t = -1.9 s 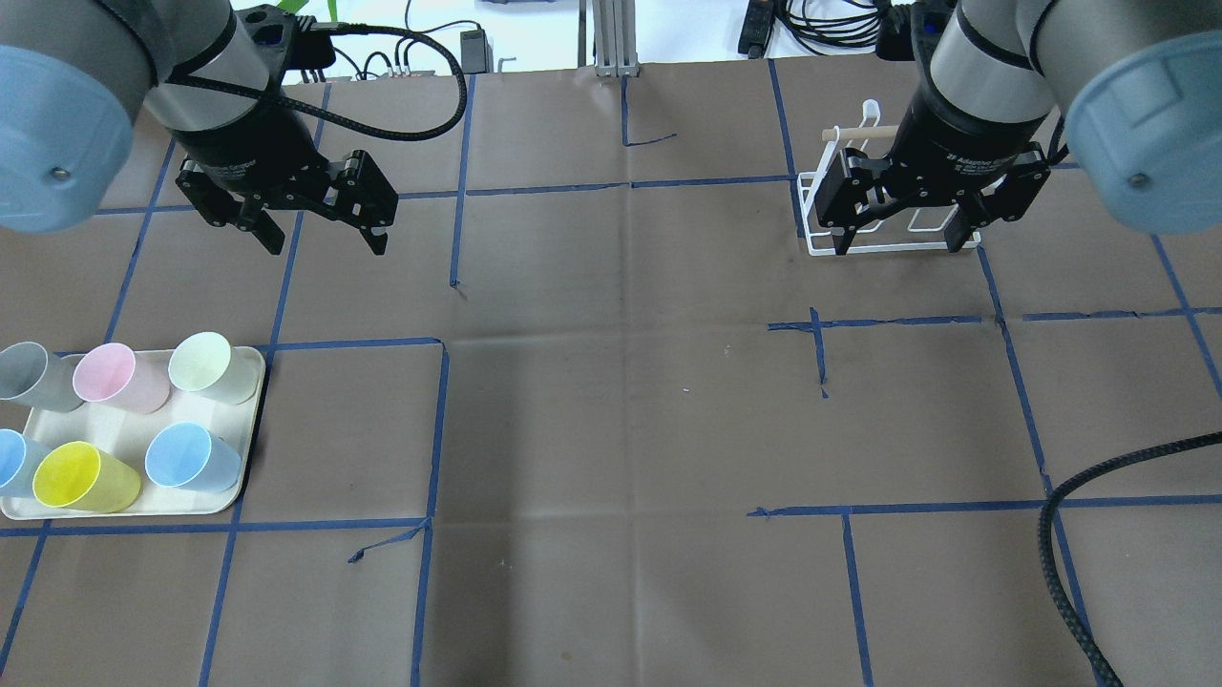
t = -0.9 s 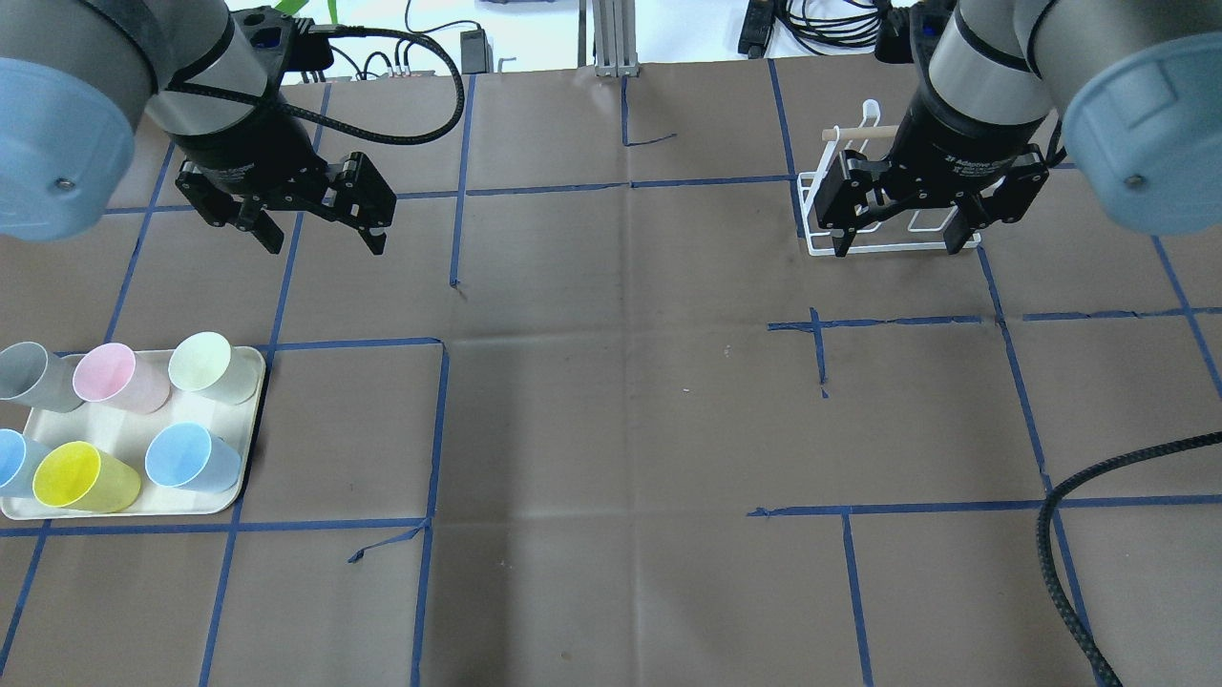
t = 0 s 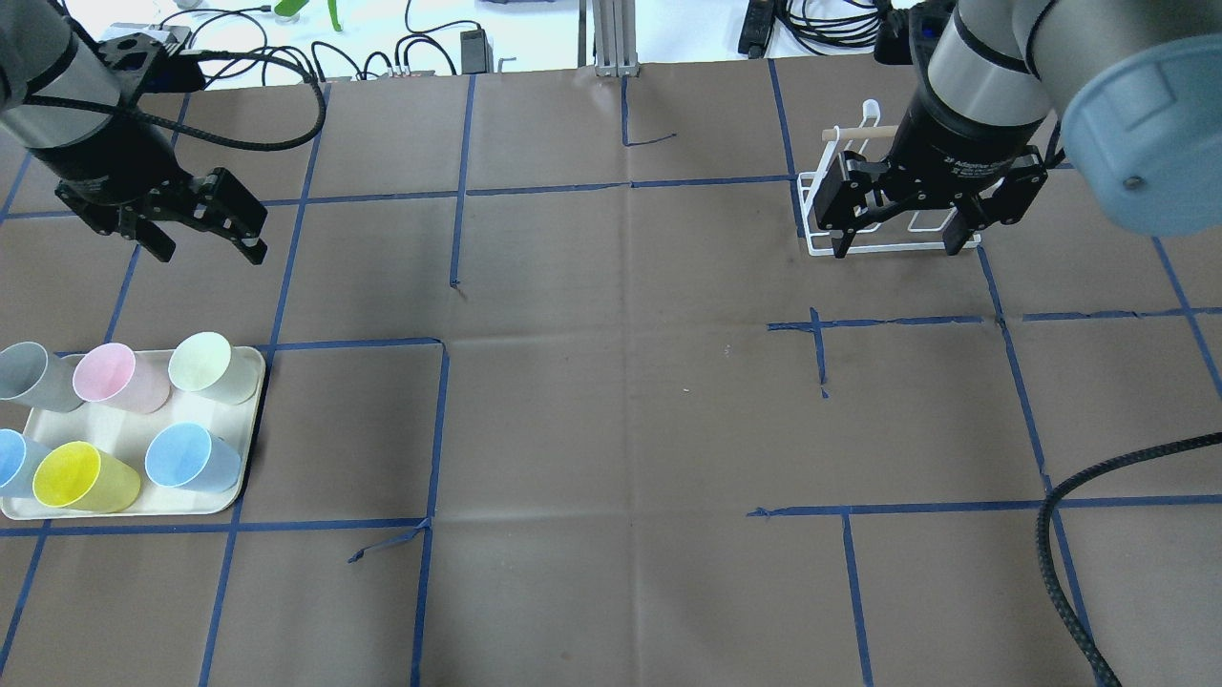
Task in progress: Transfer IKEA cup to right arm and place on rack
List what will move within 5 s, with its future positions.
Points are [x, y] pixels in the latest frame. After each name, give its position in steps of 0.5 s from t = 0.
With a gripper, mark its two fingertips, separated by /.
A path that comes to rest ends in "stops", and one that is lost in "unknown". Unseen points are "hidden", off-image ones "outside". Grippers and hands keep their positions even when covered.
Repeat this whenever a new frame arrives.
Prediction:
white plastic cup: [214, 368] [214, 368] [214, 368] [214, 368] [214, 368] [214, 369] [211, 370] [190, 365] [142, 303] [93, 228] [177, 188]
robot's left gripper: [174, 256]/[258, 257] [106, 292]/[187, 291] [141, 326]/[215, 325] [184, 353]/[252, 352] [201, 366]/[267, 365] [206, 368]/[270, 368] [215, 376]/[245, 376] [220, 371]/[222, 371] [173, 304]/[175, 305] [118, 222]/[121, 222] [190, 174]/[192, 175]
robot's right gripper: [840, 251]/[942, 249] [839, 252]/[941, 251] [837, 253]/[939, 252] [837, 255]/[938, 254] [836, 256]/[937, 255] [835, 258]/[936, 257] [835, 256]/[935, 255] [835, 255]/[935, 254] [831, 247]/[932, 247] [775, 201]/[865, 208] [715, 172]/[791, 197]

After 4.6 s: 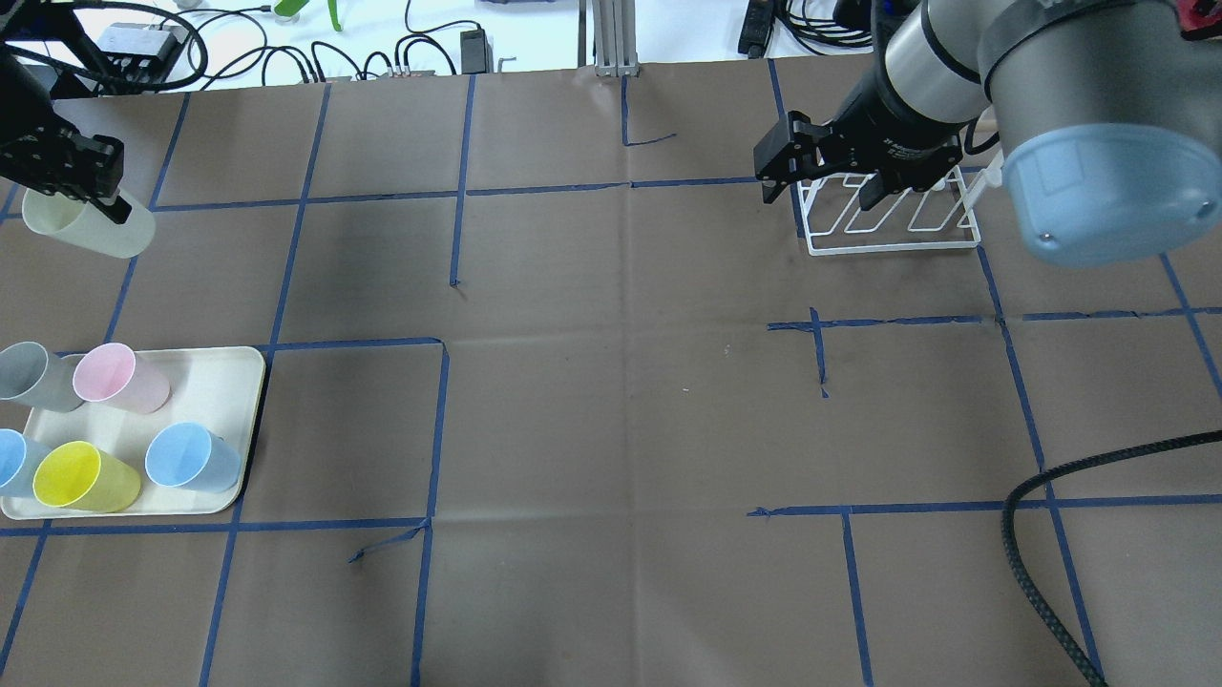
white plastic cup: [88, 219] [188, 184] [289, 149] [392, 130] [500, 133] [545, 131] stops
robot's left gripper: [119, 217]/[122, 217] [203, 170]/[206, 170] [312, 149]/[314, 149] [408, 143]/[410, 143] [528, 159]/[529, 160] [564, 158]/[566, 160] [574, 154]/[575, 155] stops
robot's right gripper: [768, 196]/[856, 204] [709, 171]/[783, 200] [670, 159]/[719, 220] [670, 143]/[692, 219] [692, 117]/[705, 199] [702, 114]/[714, 196] [699, 112]/[711, 193] [648, 88]/[661, 168] [605, 88]/[619, 165] [590, 81]/[605, 156] [579, 84]/[595, 157]

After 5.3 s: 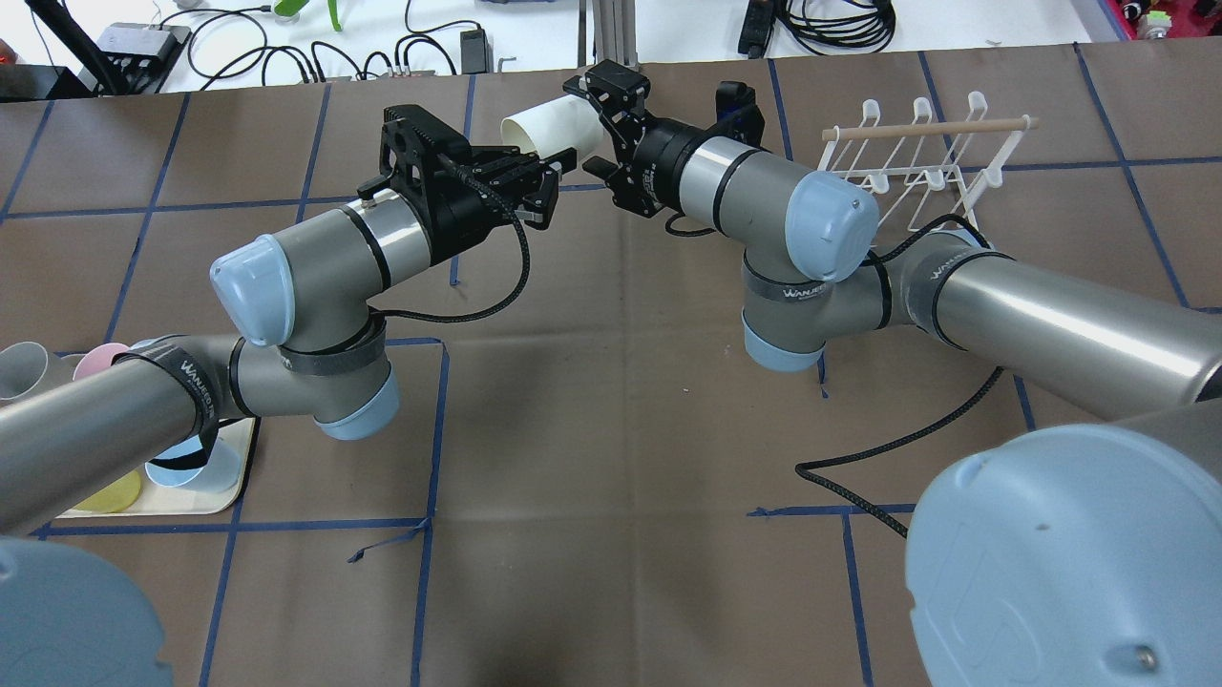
white plastic cup: [552, 128] [550, 130] [548, 130] [548, 130] [551, 128] [552, 129] [555, 130] [581, 111] [642, 81] [715, 63] [797, 51]
robot's left gripper: [572, 153]/[574, 154] [572, 153]/[574, 154] [572, 152]/[574, 153] [572, 152]/[574, 153] [572, 151]/[574, 153] [547, 136]/[575, 152] [493, 121]/[553, 152] [395, 137]/[457, 160] [345, 123]/[407, 133] [301, 110]/[373, 102] [308, 165]/[392, 152]
robot's right gripper: [572, 86]/[589, 160] [564, 84]/[580, 158] [552, 88]/[569, 161] [550, 89]/[564, 155] [555, 91]/[567, 145] [557, 89]/[568, 144] [557, 89]/[569, 143] [581, 66]/[591, 121] [647, 32]/[663, 82] [701, 22]/[735, 50] [777, 12]/[823, 24]

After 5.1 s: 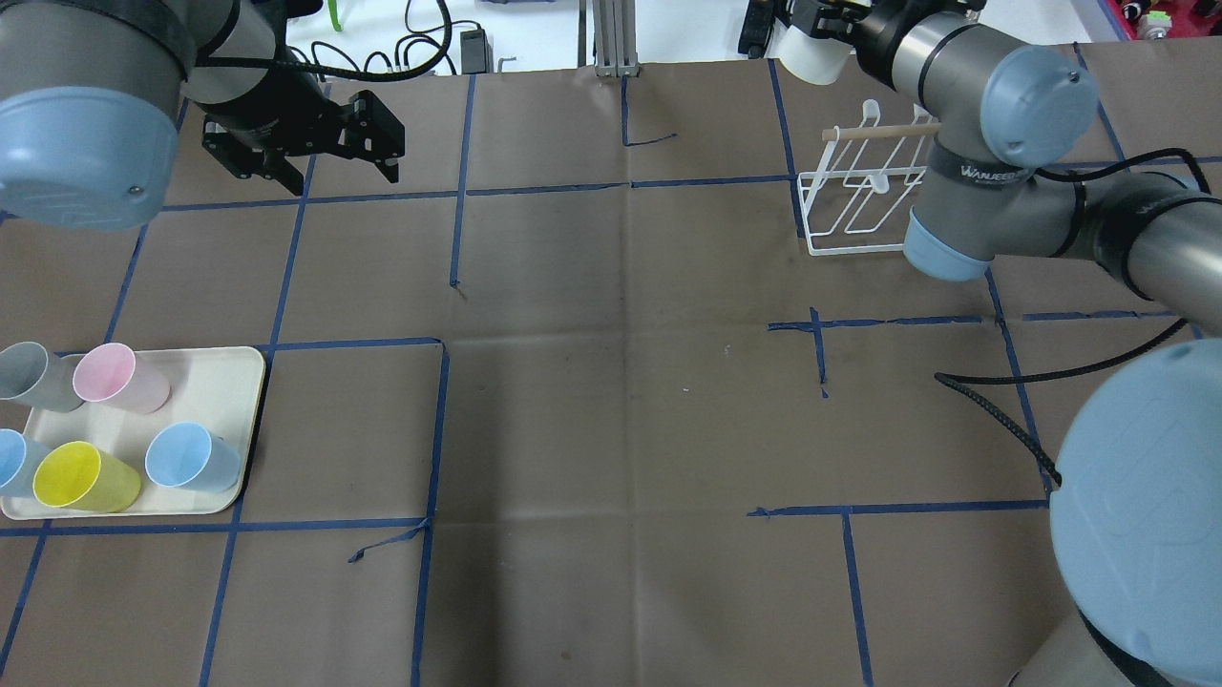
white plastic cup: [817, 48] [837, 53] [857, 58] [874, 64] [876, 76] [873, 89] [864, 116] [860, 135] stops
robot's left gripper: [305, 184]/[392, 172] [288, 220]/[382, 208] [276, 232]/[371, 222] [252, 255]/[344, 249] [163, 329]/[249, 323] [95, 402]/[175, 395] [112, 440]/[192, 434] [143, 455]/[219, 448] [163, 461]/[235, 455] [174, 463]/[244, 456] [196, 467]/[240, 463]
robot's right gripper: [798, 2]/[847, 10] outside [846, 16]/[896, 15] [861, 29]/[909, 29] [859, 47]/[906, 47] [853, 64]/[900, 65] [850, 71]/[903, 73] [848, 63]/[913, 65] [851, 18]/[921, 17] outside outside

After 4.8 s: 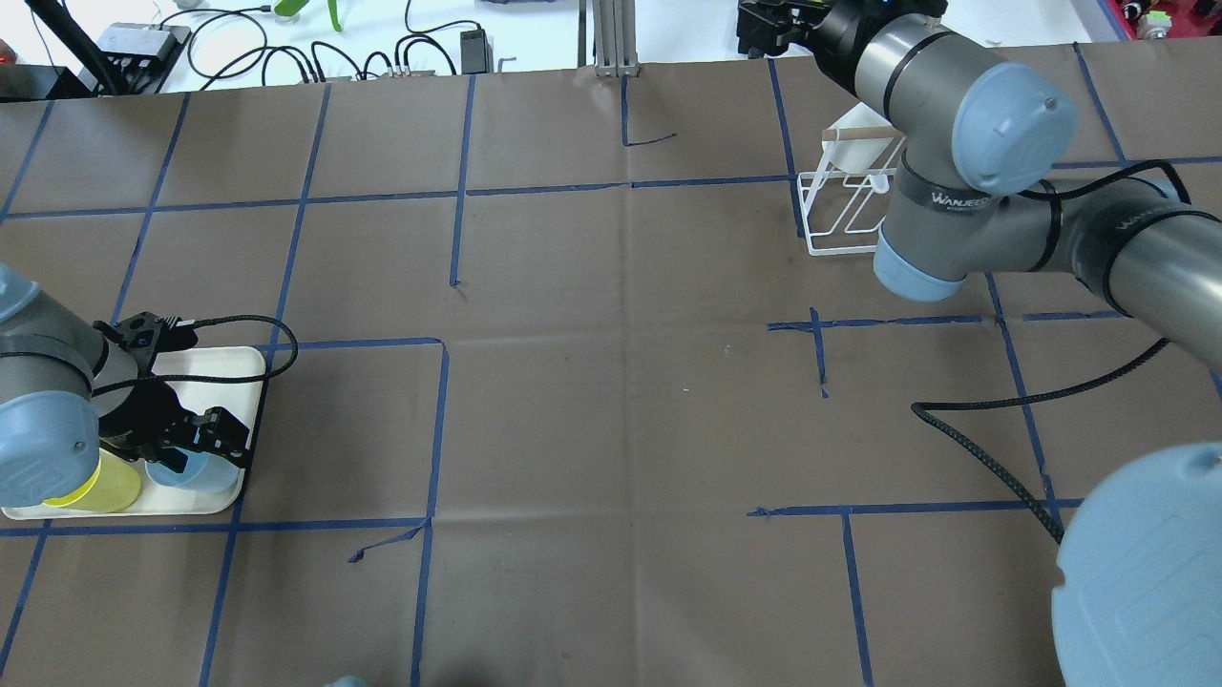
light blue plastic cup: [191, 458] [185, 455] [160, 419] [109, 305] [113, 194] [207, 118] [298, 71] [393, 89] [489, 106] [538, 111] [542, 109]
robot's left gripper: [184, 466]/[245, 460] [215, 465]/[223, 464] [188, 419]/[191, 419] [116, 300]/[119, 300] [135, 185]/[138, 185] [227, 117]/[229, 117] [310, 77]/[312, 78] [408, 81]/[410, 82] [501, 132]/[503, 134] [555, 141]/[557, 143] [555, 139]/[557, 141]
robot's right gripper: outside outside outside/[732, 34] [626, 45]/[662, 103] [609, 61]/[635, 130] [603, 57]/[620, 133] [604, 74]/[618, 148] [605, 85]/[619, 157] [619, 81]/[632, 153] [636, 78]/[647, 151] [641, 74]/[651, 147]

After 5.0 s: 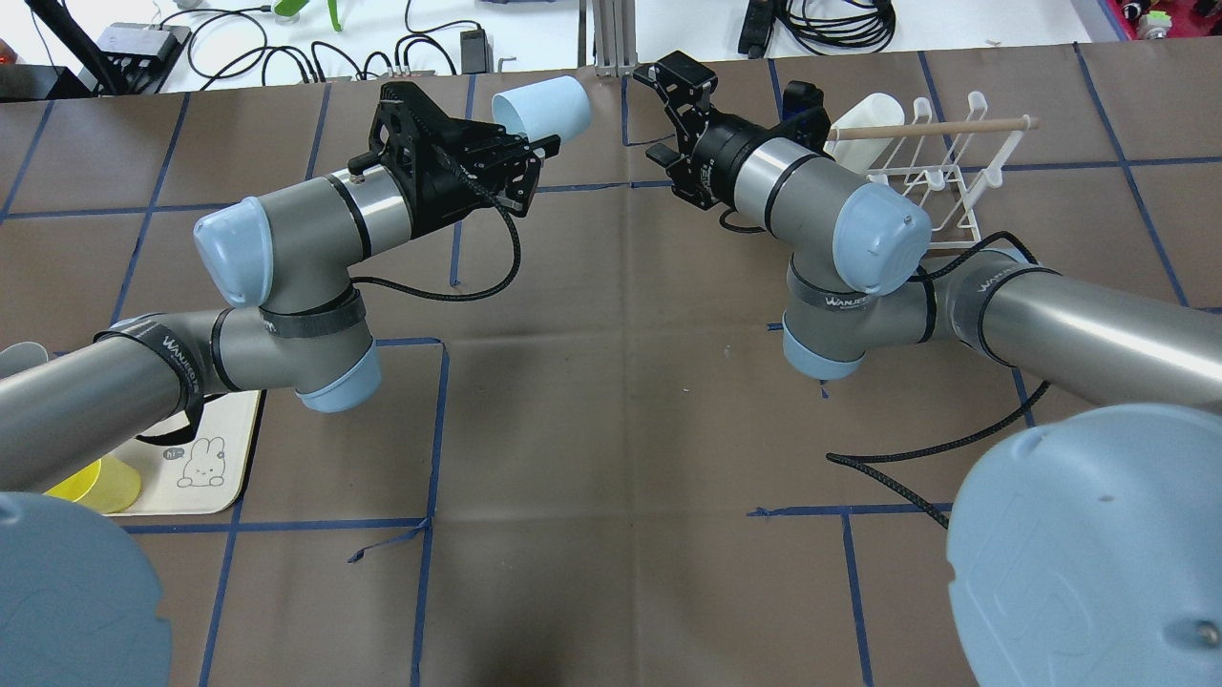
robot's left gripper: [555, 139]/[557, 141] [555, 139]/[558, 141] [555, 139]/[558, 140] [555, 139]/[557, 141] [557, 140]/[559, 142] [559, 142]/[561, 144] [561, 143]/[563, 144] [560, 141]/[562, 143] [559, 138]/[563, 142] [532, 120]/[570, 155] [433, 130]/[486, 169]
robot's right gripper: [641, 74]/[652, 147] [610, 81]/[621, 155] [577, 86]/[588, 161] [563, 86]/[574, 161] [554, 78]/[565, 153] [554, 81]/[565, 156] [552, 84]/[563, 156] [546, 85]/[555, 141] [545, 82]/[553, 138] [546, 82]/[554, 138] [552, 67]/[560, 123]

